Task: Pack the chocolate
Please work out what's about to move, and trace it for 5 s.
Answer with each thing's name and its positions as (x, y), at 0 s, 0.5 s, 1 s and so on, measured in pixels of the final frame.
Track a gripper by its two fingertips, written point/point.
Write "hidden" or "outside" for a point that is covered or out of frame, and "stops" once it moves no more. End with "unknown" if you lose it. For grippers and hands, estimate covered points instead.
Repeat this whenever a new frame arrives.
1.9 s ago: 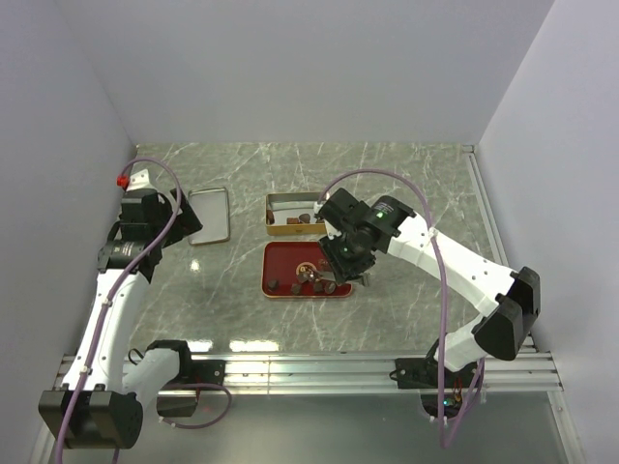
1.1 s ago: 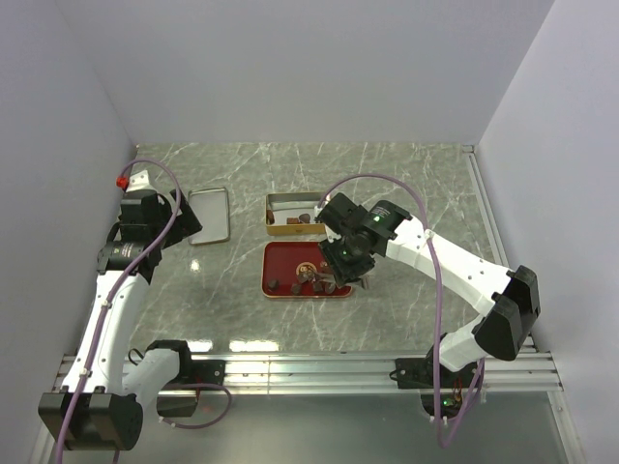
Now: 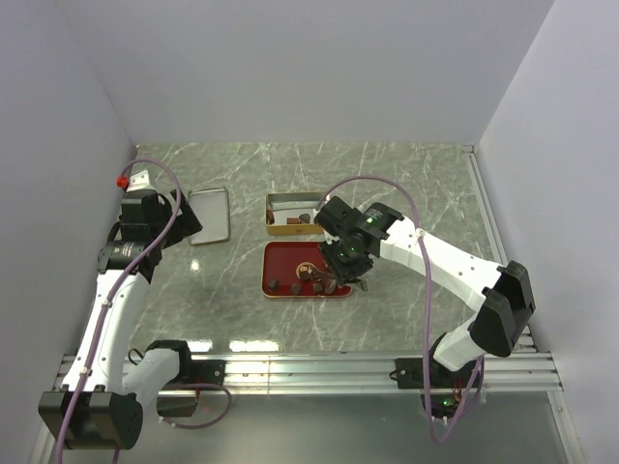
metal tongs: (339, 278) (340, 279) (338, 268) (330, 251) (325, 228) (321, 207) (320, 204) (321, 206) (330, 235) (324, 270) (323, 276)
light brown square chocolate: (316, 275) (317, 271) (317, 260) (308, 239) (303, 217) (298, 198) (292, 201) stops
robot's right gripper: (340, 285)/(352, 278) (342, 285)/(352, 280) (337, 272)/(344, 268) (330, 259)/(337, 256) (324, 238)/(332, 234) (322, 212)/(330, 210) (322, 208)/(332, 205) (322, 209)/(333, 205) (330, 245)/(341, 240) (325, 276)/(337, 269) (321, 285)/(335, 277)

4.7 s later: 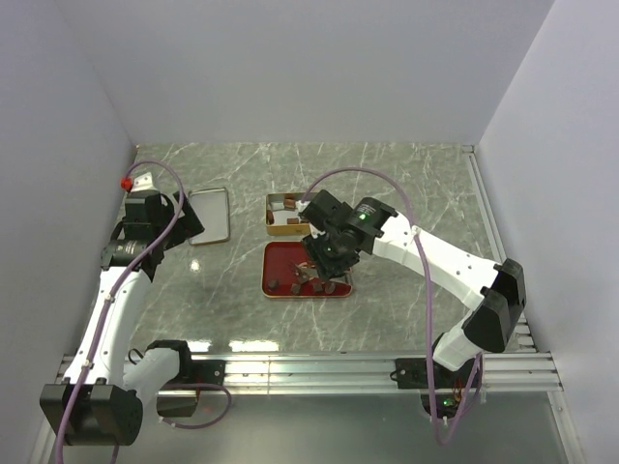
metal tongs: (323, 274) (323, 278) (323, 280) (322, 272) (321, 239) (327, 210) (329, 206) (329, 206) (316, 242) (308, 264) (299, 284)
dark chocolate piece: (303, 279) (303, 279) (303, 278) (300, 267) (301, 231) (310, 202) (316, 204) (323, 214) hidden hidden hidden
robot's right gripper: (322, 280)/(336, 272) (322, 285)/(335, 276) (322, 286)/(334, 278) (326, 282)/(333, 277) (321, 243)/(329, 239) (329, 211)/(337, 209) (327, 211)/(340, 208) (328, 212)/(340, 208) (316, 244)/(328, 238) (304, 273)/(315, 266) (298, 290)/(309, 281)

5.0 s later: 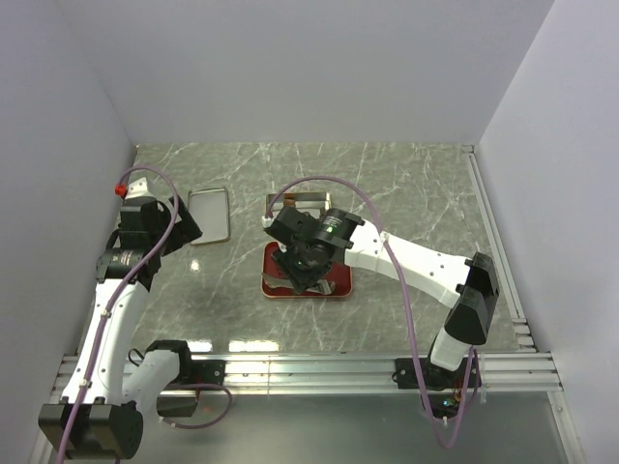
metal tongs: (299, 285) (300, 287) (298, 288) (299, 287) (303, 285) (308, 283) (309, 279) (316, 237) (323, 215) stops
dark chocolate piece: (273, 284) (273, 284) (273, 284) (275, 280) (278, 274) (282, 268) (283, 263) (294, 222) (304, 203) (309, 204) (314, 205)
robot's right gripper: (298, 290)/(309, 281) (300, 292)/(311, 282) (299, 293)/(310, 284) (297, 294)/(307, 285) (304, 293)/(312, 284) (309, 293)/(318, 283) (309, 287)/(316, 281) (317, 241)/(325, 237) (324, 216)/(332, 213) (322, 217)/(335, 212) (328, 218)/(339, 213)

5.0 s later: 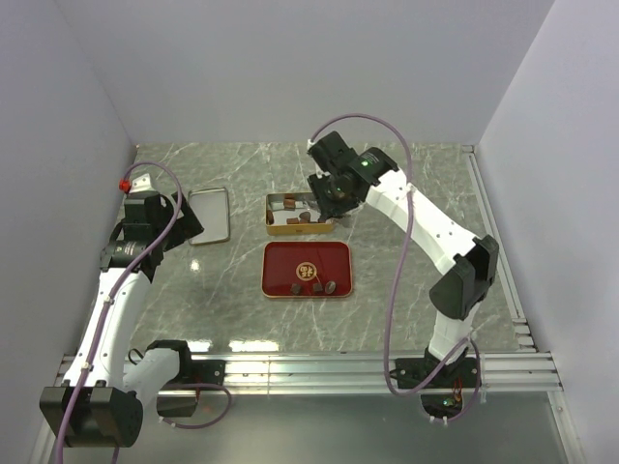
metal tongs: (326, 212) (351, 239) (346, 264) (333, 283) (323, 289) (321, 289) (319, 288) (318, 285) (315, 271) (326, 229) (320, 218)
dark chocolate piece: (295, 288) (295, 288) (295, 288) (295, 288) (295, 288) (295, 288) (295, 288) (294, 283) (290, 264) (304, 217) (301, 208)
robot's right gripper: (326, 217)/(338, 212) (351, 243)/(363, 239) (349, 277)/(361, 271) (330, 289)/(341, 281) (323, 294)/(334, 285) (320, 294)/(331, 284) (318, 293)/(329, 284) (319, 295)/(328, 287) (316, 277)/(322, 271) (329, 237)/(337, 233) (322, 222)/(329, 219)

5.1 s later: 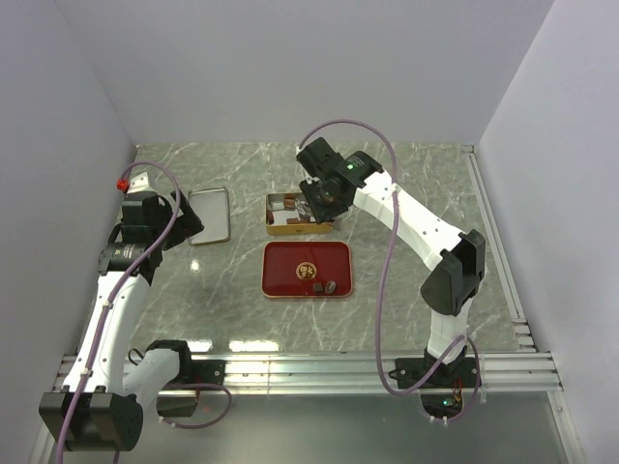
metal tongs: (318, 216) (335, 234) (351, 252) (353, 279) (352, 289) (350, 294) (348, 293) (349, 293) (350, 294) (350, 289) (345, 256)
oval chocolate: (330, 287) (330, 287) (330, 287) (330, 287) (330, 287) (330, 287) (330, 287) (330, 287) (331, 286) (332, 281) (329, 247)
robot's right gripper: (320, 221)/(329, 217) (317, 220)/(330, 214) (353, 252)/(366, 246) (355, 290)/(368, 283) (353, 295)/(366, 289) (352, 302)/(365, 296) (349, 299)/(362, 293) (348, 301)/(361, 295) (351, 301)/(364, 296) (354, 300)/(362, 296) (345, 258)/(354, 255)

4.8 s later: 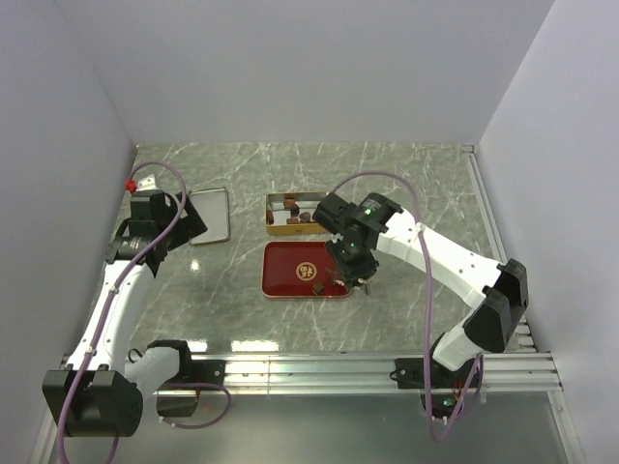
metal tongs: (348, 281) (342, 231) (338, 214) (338, 214) (345, 239) (340, 273) (338, 283) (337, 284) (337, 289) (336, 286) (328, 270)
oval chocolate: (332, 274) (327, 221) (325, 208) (323, 217) (323, 217) hidden hidden hidden hidden hidden hidden
dark square chocolate: (317, 289) (317, 289) (317, 289) (317, 289) (317, 289) (317, 289) (317, 289) (317, 289) (317, 289) (316, 283) (308, 264)
robot's right gripper: (350, 287)/(358, 284) (342, 234)/(350, 232) (338, 220)/(351, 215) (336, 218)/(348, 214) (347, 234)/(359, 229) (337, 282)/(348, 275) (338, 288)/(349, 281) (336, 290)/(348, 282) (338, 295)/(349, 286) (341, 294)/(347, 289) (330, 269)/(337, 264)

